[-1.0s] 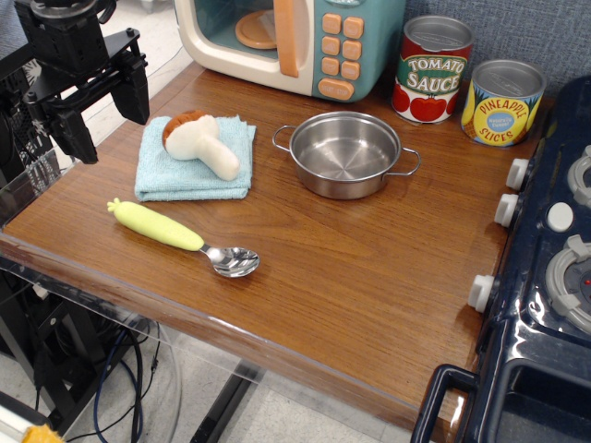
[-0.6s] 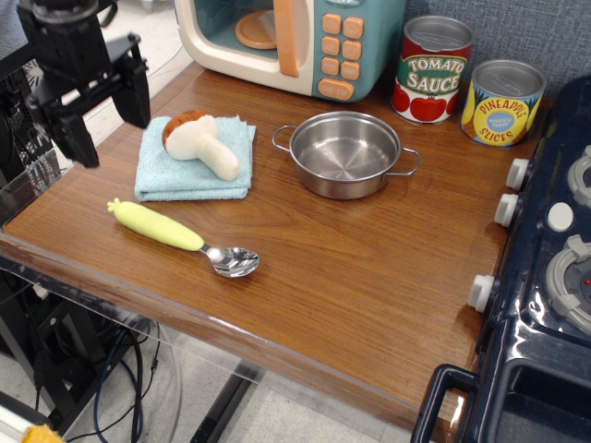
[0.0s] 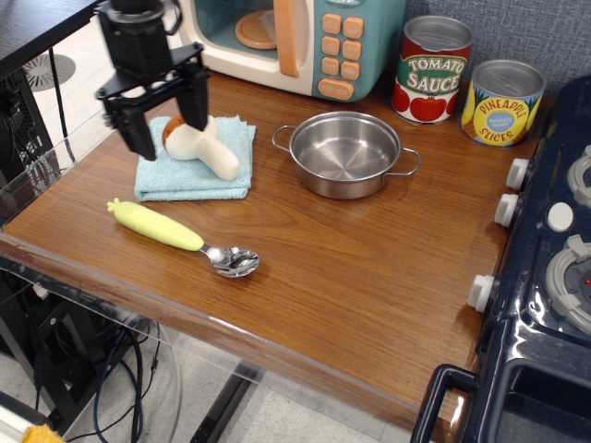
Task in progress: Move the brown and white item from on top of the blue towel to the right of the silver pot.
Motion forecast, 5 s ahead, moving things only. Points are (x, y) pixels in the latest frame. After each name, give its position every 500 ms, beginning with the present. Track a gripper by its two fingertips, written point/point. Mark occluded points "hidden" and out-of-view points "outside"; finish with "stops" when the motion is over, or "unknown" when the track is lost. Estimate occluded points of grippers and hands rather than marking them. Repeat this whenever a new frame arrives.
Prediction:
brown and white plush mushroom: (199, 144) (199, 144) (199, 145) (193, 146) (171, 121) (234, 95) (364, 115) (392, 161) (420, 207) (411, 217) (404, 219)
black robot gripper: (149, 158)/(199, 128) (172, 166)/(224, 141) (193, 174)/(235, 156) (203, 173)/(229, 160) (184, 148)/(207, 135) (247, 122)/(272, 109) (374, 145)/(404, 136) (399, 192)/(430, 186) (424, 239)/(455, 235) (405, 251)/(441, 248) (373, 267)/(440, 265)

